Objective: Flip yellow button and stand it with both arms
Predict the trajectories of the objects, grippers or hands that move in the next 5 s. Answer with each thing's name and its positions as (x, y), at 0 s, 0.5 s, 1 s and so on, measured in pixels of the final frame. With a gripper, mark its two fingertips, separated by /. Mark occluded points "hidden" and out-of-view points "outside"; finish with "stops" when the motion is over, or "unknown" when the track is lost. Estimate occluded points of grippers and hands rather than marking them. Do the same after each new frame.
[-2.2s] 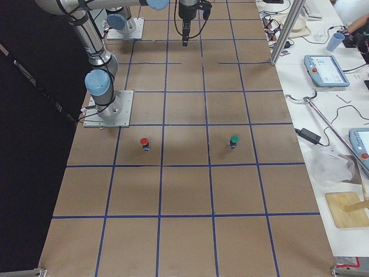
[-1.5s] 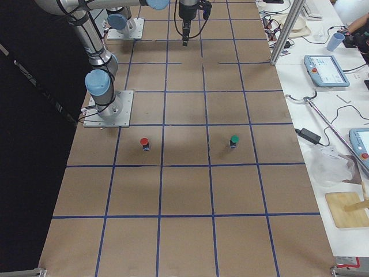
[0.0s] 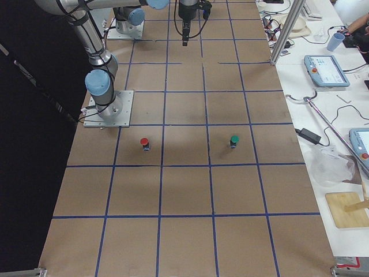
robot's left gripper: outside outside outside/(182, 2) outside/(183, 4) (187, 1)/(183, 4) outside/(185, 0) outside outside outside outside outside
robot's right gripper: (186, 34)/(185, 46) (186, 34)/(185, 46) (186, 34)/(185, 46) (186, 34)/(185, 46) (186, 34)/(185, 46) (186, 35)/(186, 46) (187, 36)/(187, 48) (189, 33)/(182, 46) (197, 21)/(183, 32) (202, 11)/(185, 18) (206, 1)/(188, 5)

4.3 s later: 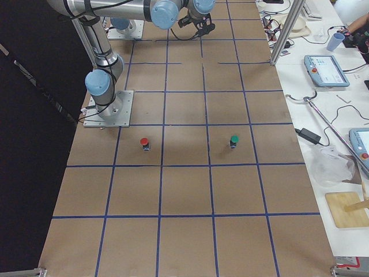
robot's right gripper: (200, 15)/(184, 24) (204, 4)/(187, 9) outside outside outside outside outside outside outside outside outside/(206, 1)

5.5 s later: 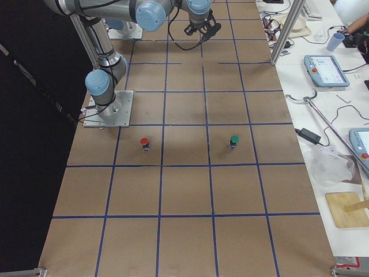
yellow push button: hidden (184, 54) (185, 73) (186, 94) (188, 112) (190, 128) (189, 134) (189, 139) stops
robot's left gripper: outside/(195, 1) outside outside outside/(192, 3) (191, 1)/(191, 9) outside/(194, 8) outside outside stops
robot's right gripper: (201, 25)/(195, 30) (191, 46)/(189, 53) (189, 65)/(191, 71) (187, 85)/(192, 90) (185, 108)/(192, 111) (187, 123)/(193, 126) (186, 132)/(192, 134) (185, 133)/(192, 135) (185, 134)/(191, 136) (182, 132)/(196, 136) (183, 127)/(198, 134)

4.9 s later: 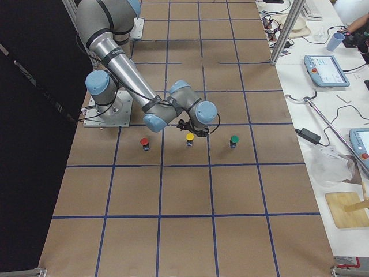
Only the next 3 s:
robot's right gripper: (182, 130)/(197, 135) (185, 115)/(201, 123) (184, 79)/(195, 91) (183, 54)/(184, 67) (183, 39)/(178, 50) (182, 35)/(177, 45) (182, 35)/(177, 46)

